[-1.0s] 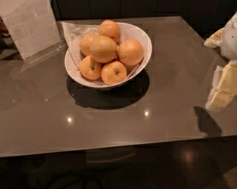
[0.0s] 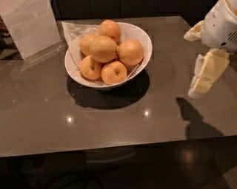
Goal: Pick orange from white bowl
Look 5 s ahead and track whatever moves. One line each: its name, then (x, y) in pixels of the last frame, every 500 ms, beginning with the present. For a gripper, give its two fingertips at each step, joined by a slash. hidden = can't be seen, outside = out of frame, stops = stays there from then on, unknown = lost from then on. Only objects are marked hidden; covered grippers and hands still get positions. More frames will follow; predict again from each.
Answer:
robot gripper: (193, 95)/(185, 38) (176, 84)/(167, 34) (167, 78)/(158, 32) (156, 73)/(145, 29) (144, 69)/(132, 26) (132, 66)/(120, 25) (121, 66)/(108, 28) (115, 67)/(102, 31) (112, 68)/(100, 32) (112, 70)/(102, 34) (111, 71)/(103, 36)

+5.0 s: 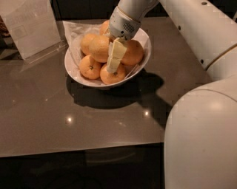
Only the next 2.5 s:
large yellowish orange: (102, 49) (102, 49) (101, 49) (102, 47) (103, 40) (115, 44)
robot gripper: (111, 71)/(103, 36) (106, 66)/(102, 37) (104, 64)/(101, 38) (105, 62)/(101, 35) (107, 56)/(101, 27) (119, 63)/(113, 29)

